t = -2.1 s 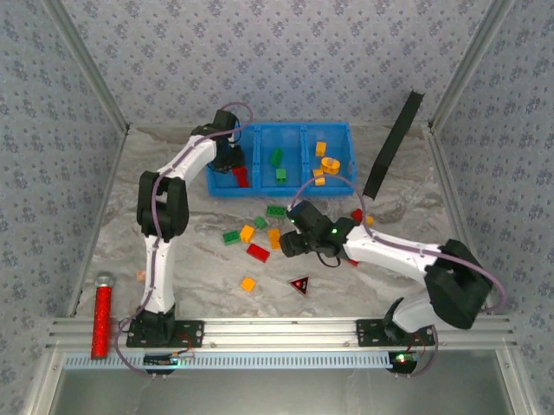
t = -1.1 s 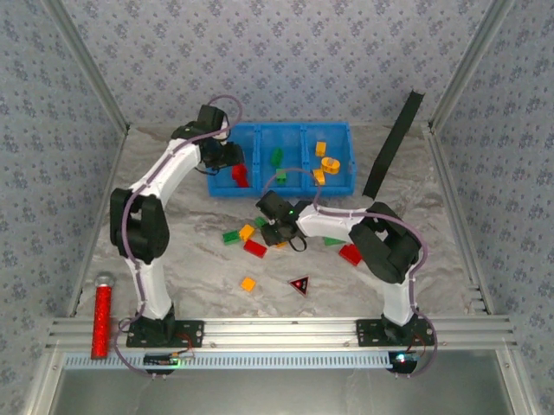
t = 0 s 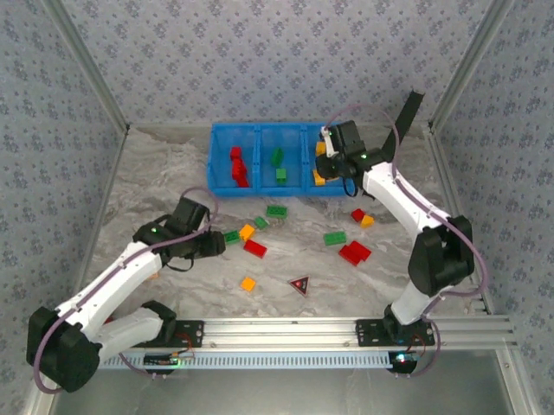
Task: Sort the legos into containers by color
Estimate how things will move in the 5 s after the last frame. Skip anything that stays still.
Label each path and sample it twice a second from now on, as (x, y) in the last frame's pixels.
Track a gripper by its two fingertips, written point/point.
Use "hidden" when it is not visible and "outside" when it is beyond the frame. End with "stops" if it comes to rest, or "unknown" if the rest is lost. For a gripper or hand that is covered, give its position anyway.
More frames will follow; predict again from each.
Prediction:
robot's left gripper: (203, 248)/(220, 245) (214, 268)/(231, 265) (219, 266)/(237, 258) (236, 256)/(253, 246) (246, 254)/(264, 244) (247, 255)/(263, 246) (249, 255)/(258, 251) (249, 235)/(258, 233) (227, 171)/(236, 170) (223, 151)/(231, 150) (232, 161)/(242, 160)
robot's right gripper: (322, 165)/(331, 163) (327, 156)/(335, 155) (321, 157)/(330, 156) (321, 162)/(333, 160) (324, 155)/(337, 153) (330, 179)/(345, 177) (333, 191)/(347, 190) (334, 211)/(350, 209) (326, 227)/(347, 225) (324, 241)/(350, 238) (324, 244)/(350, 239)

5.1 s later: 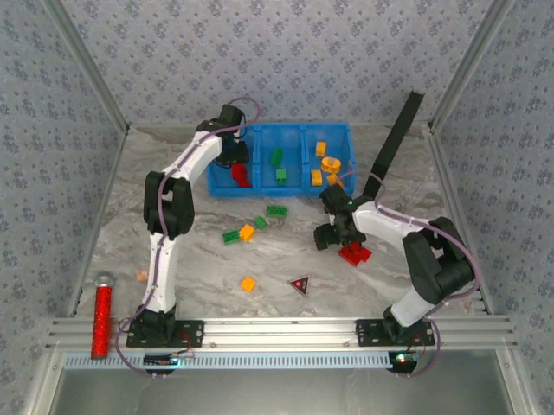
robot's left gripper: (232, 161)/(243, 160) (233, 162)/(247, 161) (229, 155)/(244, 154) (210, 180)/(228, 180) (201, 223)/(224, 223) (199, 250)/(222, 247) (205, 249)/(227, 245) (210, 239)/(233, 238) (224, 228)/(247, 230) (255, 215)/(275, 222) (237, 204)/(258, 208)
robot's right gripper: (324, 244)/(350, 239) (325, 245)/(347, 240) (326, 240)/(343, 237) (311, 192)/(328, 186) (279, 174)/(294, 165) (272, 177)/(286, 168) (274, 180)/(289, 171) (272, 182)/(289, 171) (278, 184)/(299, 173) (302, 203)/(325, 194) (291, 217)/(309, 206)

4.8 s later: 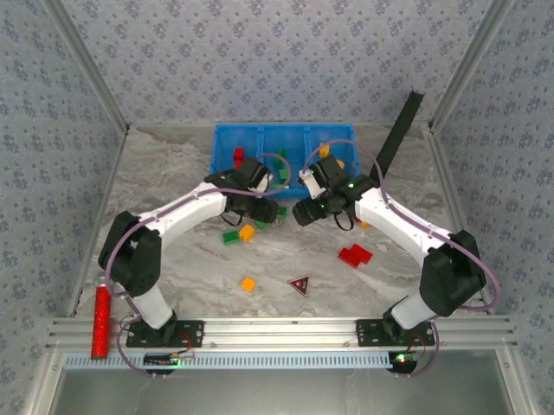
wide green lego brick: (276, 211) hidden hidden hidden hidden hidden hidden hidden (290, 174) stops
robot's left gripper: (250, 208)/(271, 215) (225, 206)/(247, 208) (213, 212)/(235, 213) (210, 212)/(232, 212) (209, 214)/(232, 214) (206, 217)/(229, 217) (205, 224)/(228, 224) (205, 225)/(227, 224) (200, 223)/(222, 221) (199, 221)/(221, 218) (198, 219)/(220, 215)
robot's right gripper: (300, 214)/(321, 204) (273, 220)/(289, 207) (272, 216)/(284, 203) (276, 221)/(284, 212) (284, 220)/(290, 213) (288, 171)/(296, 166) (284, 172)/(291, 167) (279, 179)/(294, 170) (263, 225)/(279, 211) (242, 272)/(255, 254) (242, 290)/(254, 271)

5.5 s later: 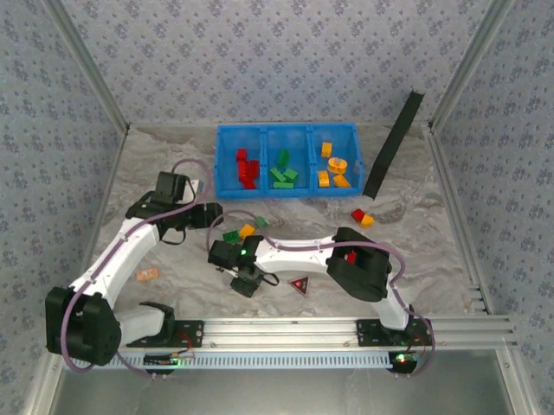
robot's left gripper: (197, 218)/(219, 215) (196, 221)/(219, 218) (194, 220)/(217, 217) (192, 220)/(215, 216) (191, 221)/(215, 217) (191, 221)/(215, 217) (191, 221)/(215, 217) (191, 217)/(214, 213) (188, 211)/(213, 208) stops
robot's right gripper: (247, 287)/(254, 275) (265, 271)/(271, 263) (285, 185)/(294, 181) (307, 162)/(316, 159) (336, 161)/(345, 160) (329, 164)/(340, 161) (327, 158)/(342, 155) (281, 192)/(303, 196) (244, 217)/(263, 226) (238, 233)/(253, 241) (241, 233)/(255, 238)

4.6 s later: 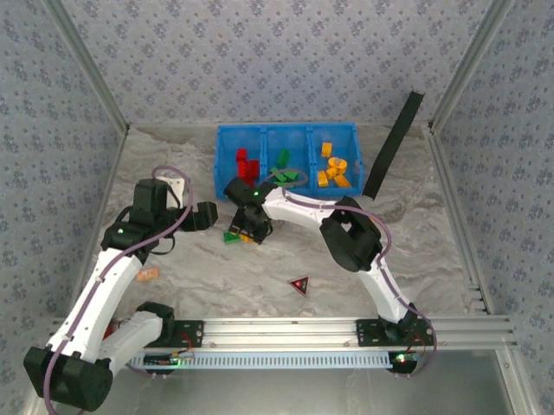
chunky yellow lego brick: (247, 234) (253, 235) (259, 236) (268, 238) (268, 238) (268, 238) (279, 236) (314, 215) (338, 167) (334, 169) (331, 170)
green lego brick: (231, 237) (238, 237) (245, 237) (255, 238) stops
robot's right gripper: (238, 233)/(252, 240) (242, 234)/(256, 238) (251, 234)/(268, 239) (261, 237)/(276, 239) (259, 233)/(278, 233) (263, 228)/(278, 229) (270, 232)/(278, 232) (315, 204)/(324, 205) (336, 153)/(345, 153) (334, 166)/(345, 165) (334, 165)/(352, 164)

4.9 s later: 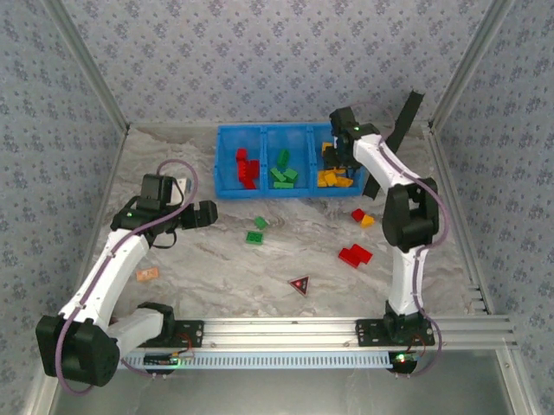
small rounded yellow lego: (367, 221) (367, 221) (367, 221) (367, 221) (368, 221) (373, 224) (353, 184) (336, 167) (328, 167) stops
robot's left gripper: (184, 217)/(212, 212) (183, 216)/(212, 211) (184, 217)/(212, 213) (183, 217)/(212, 212) (184, 217)/(213, 212) (185, 217)/(215, 212) (187, 217)/(216, 213) (190, 219)/(220, 215) (209, 226)/(239, 229) (231, 232)/(258, 238) (240, 231)/(265, 238)
robot's right gripper: (332, 165)/(348, 164) (351, 200)/(377, 203) (360, 214)/(385, 226) (364, 213)/(380, 222) (365, 215)/(381, 223) (367, 219)/(376, 223) (358, 186)/(368, 187) (330, 159)/(338, 158) (320, 161)/(328, 160) (319, 166)/(331, 164) (320, 167)/(335, 164)

